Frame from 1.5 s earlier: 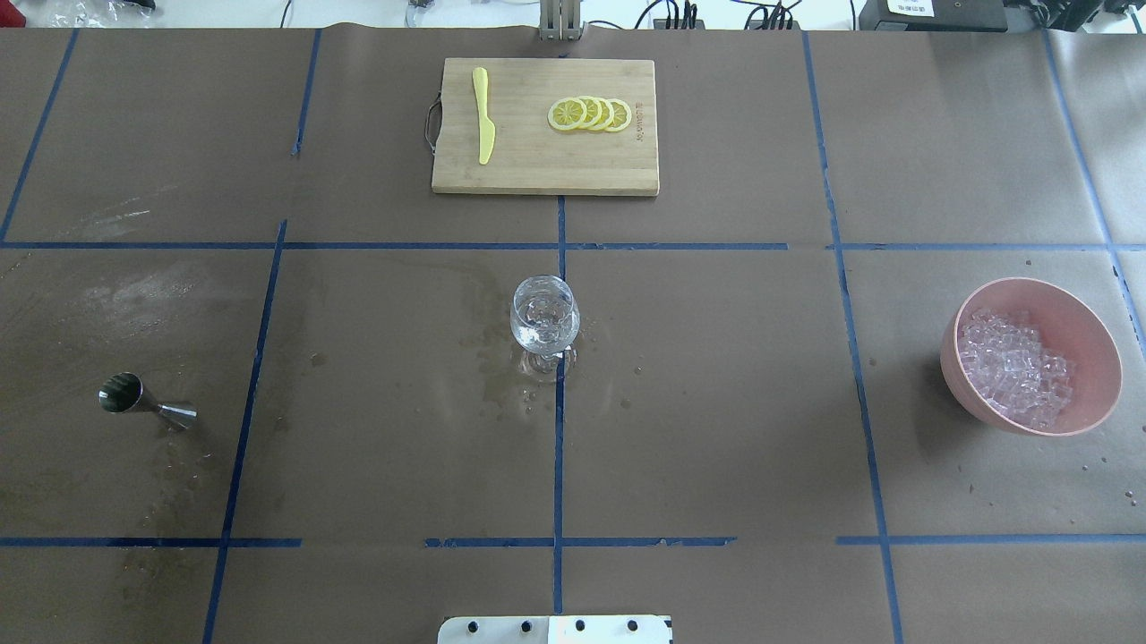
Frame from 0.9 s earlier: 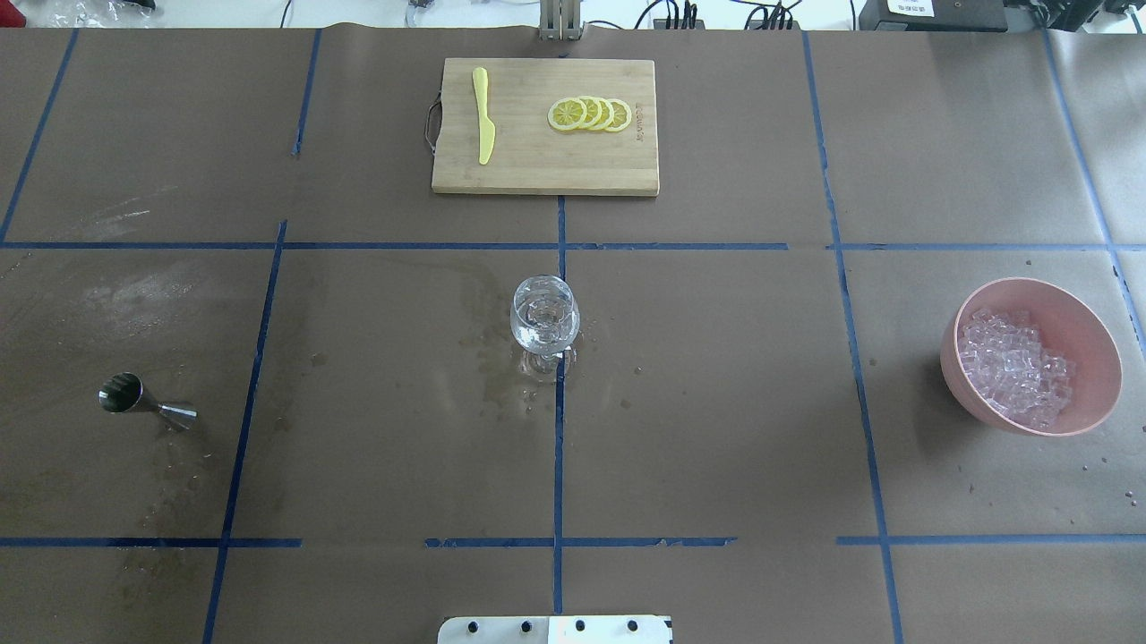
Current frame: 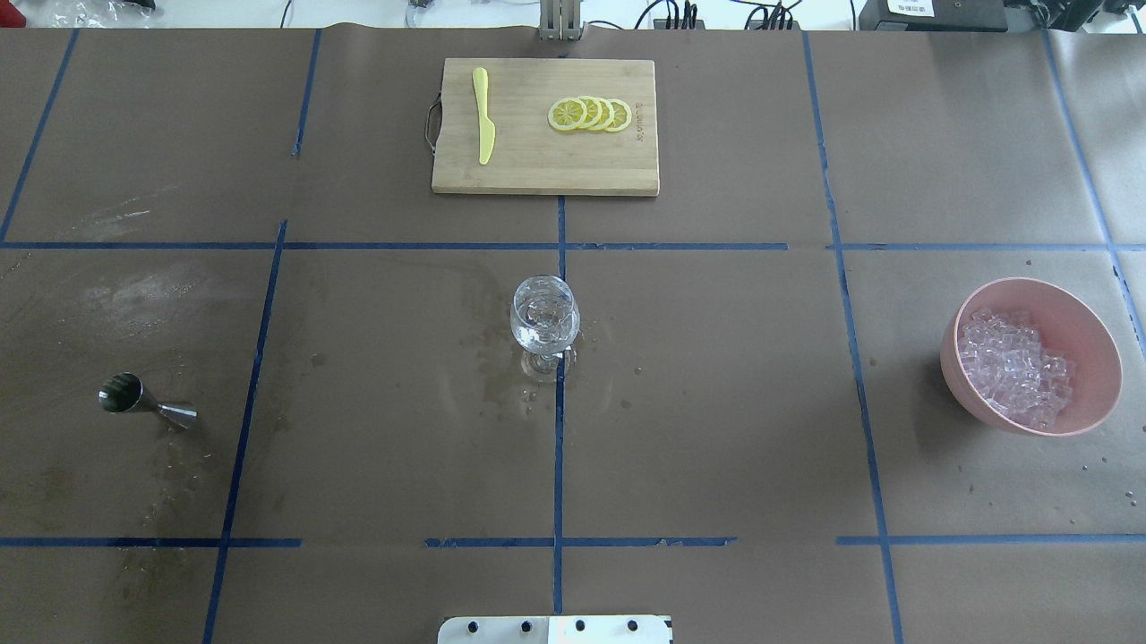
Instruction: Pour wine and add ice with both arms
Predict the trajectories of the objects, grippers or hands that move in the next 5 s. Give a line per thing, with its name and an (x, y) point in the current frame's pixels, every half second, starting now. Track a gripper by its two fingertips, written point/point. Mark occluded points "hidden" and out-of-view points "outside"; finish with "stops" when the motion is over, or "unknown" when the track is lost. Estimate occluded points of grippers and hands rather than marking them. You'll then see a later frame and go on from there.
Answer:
robot's left gripper: outside outside outside outside/(50, 339) (42, 367)/(101, 385) (58, 420)/(121, 437) (73, 438)/(136, 454) (73, 421)/(140, 435) (83, 419)/(152, 430) (93, 408)/(163, 413) (99, 398)/(169, 402)
robot's right gripper: outside (1138, 284)/outside (1124, 284)/outside stops

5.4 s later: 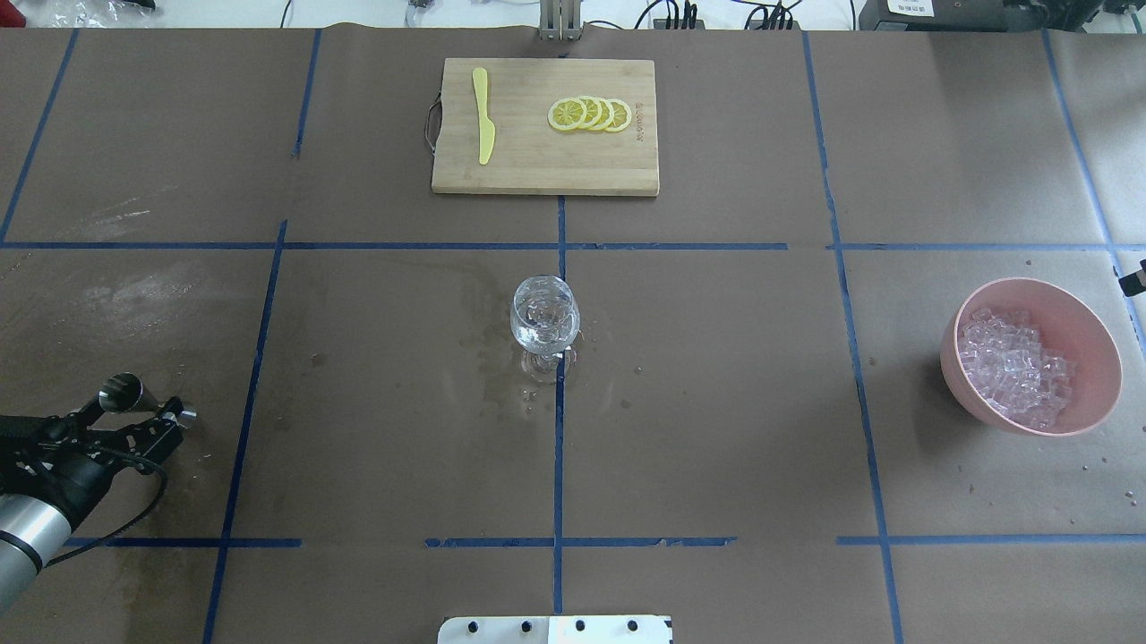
steel jigger: (147, 402) (147, 402) (146, 399) (144, 396) (150, 389) (181, 369) (299, 358) (391, 340) (450, 332) (470, 318) (470, 309)
robot's left gripper: (108, 397)/(177, 402) (116, 400)/(181, 404) (142, 400)/(181, 403) (156, 397)/(172, 398) (150, 385)/(167, 386) (184, 365)/(201, 368) (309, 353)/(326, 359) (413, 336)/(430, 342) (467, 329)/(484, 338) (459, 308)/(474, 320) (463, 304)/(474, 319)

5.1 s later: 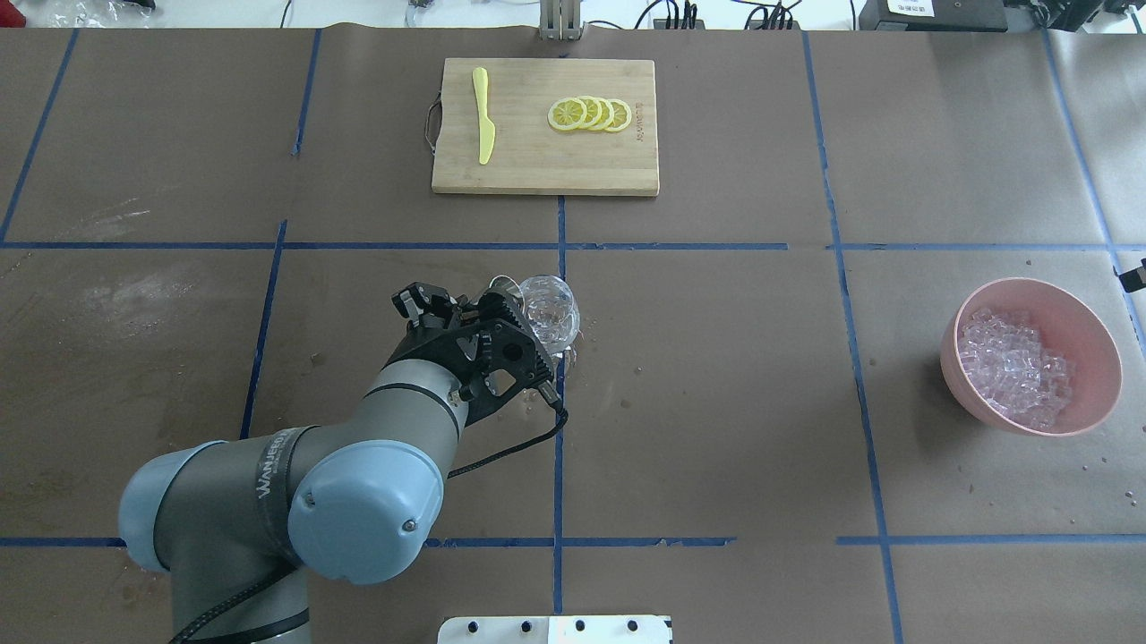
steel jigger: (471, 308) (471, 307) (472, 305) (480, 299) (480, 295) (448, 254) (365, 249) (265, 273) (161, 304) (67, 331) (58, 333)
robot's left gripper: (462, 304)/(472, 320) (467, 301)/(473, 319) (467, 292)/(468, 310) (475, 288)/(473, 306) (476, 284)/(473, 302) (433, 236)/(433, 256) (350, 233)/(357, 253) (262, 267)/(274, 283) (146, 310)/(160, 322) (75, 328)/(91, 336) (96, 334)/(112, 338)

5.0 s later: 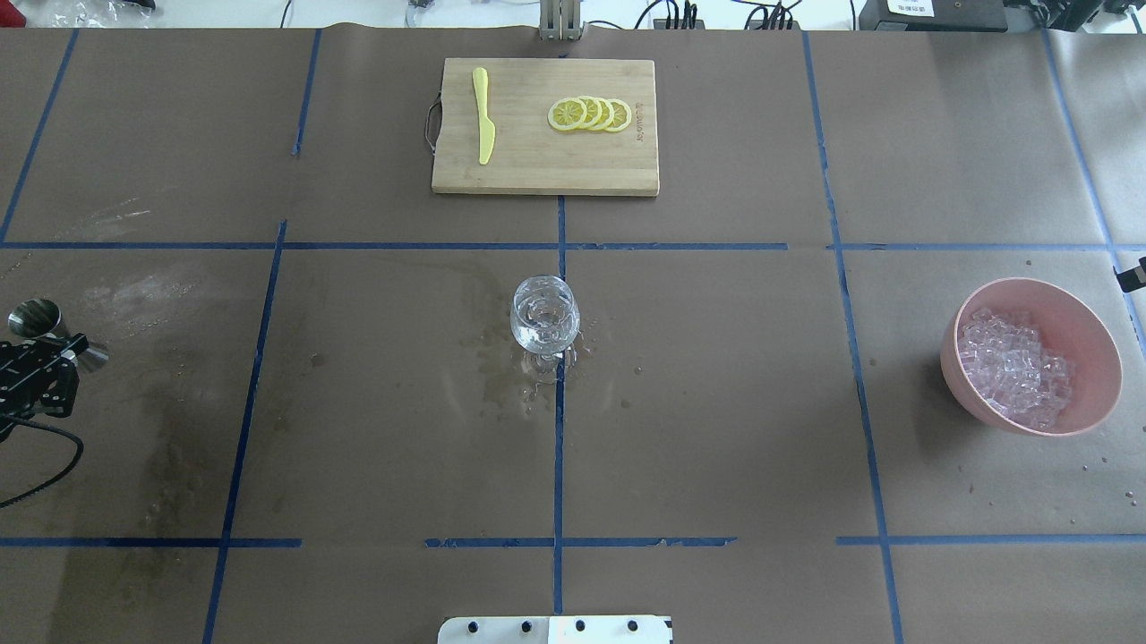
steel jigger: (57, 333) (105, 348) (133, 362) (147, 364) (156, 367) stops
robot's left gripper: (94, 334)/(110, 338) (124, 350)/(139, 354) (144, 359)/(158, 362) (162, 363)/(176, 367) (166, 366)/(180, 369) (157, 367)/(187, 375) (138, 373)/(190, 391) (130, 416)/(181, 445) (77, 432)/(127, 465) outside/(14, 451) outside
robot's right gripper: (1124, 284)/outside (1124, 284)/outside (1123, 285)/outside (1121, 287)/outside (1121, 287)/outside (1120, 288)/outside (1120, 287)/outside (1121, 288)/outside (1122, 289)/outside (1105, 280)/outside (1044, 299)/(1111, 297)

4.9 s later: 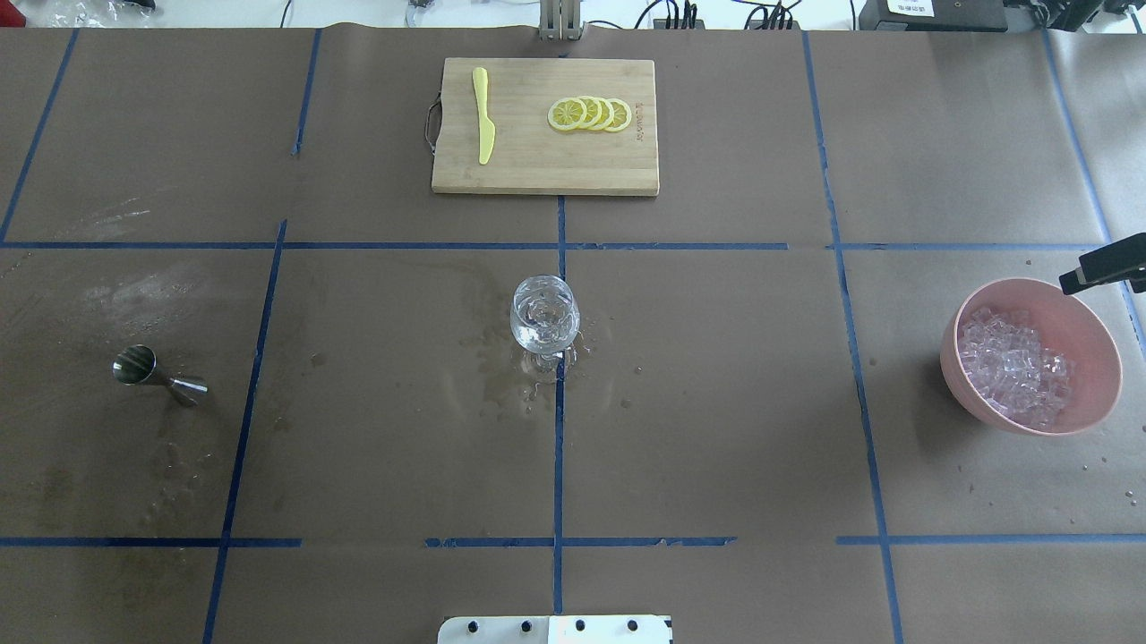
clear ice cube: (996, 360) (996, 360) (996, 360) (996, 360) (996, 360) (996, 353) (949, 313) (706, 294) (595, 310) (527, 317) (533, 314)
robot's right gripper: (1065, 288)/(1130, 286) (1014, 337)/(1085, 335) (995, 359)/(1063, 356) (993, 361)/(1052, 358) (994, 361)/(1037, 359) (995, 356)/(1013, 355) (938, 301)/(955, 305) (693, 280)/(710, 292) (521, 312)/(539, 327) (518, 302)/(536, 316) (520, 293)/(538, 307)

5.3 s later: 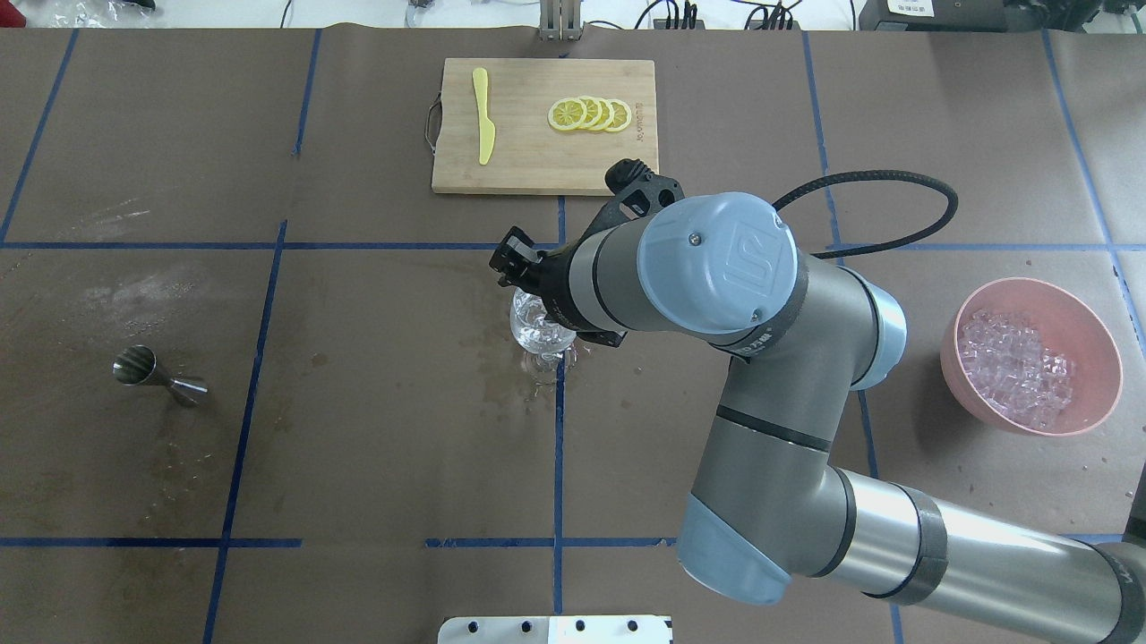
robot's right gripper: (507, 279)/(547, 310) (566, 236)/(630, 289) (762, 191)/(827, 238) (996, 184)/(1064, 214) (1134, 270)/outside outside (1144, 280)/outside (1136, 285)/outside (1130, 288)/outside (1126, 292)/outside (1122, 296)/outside

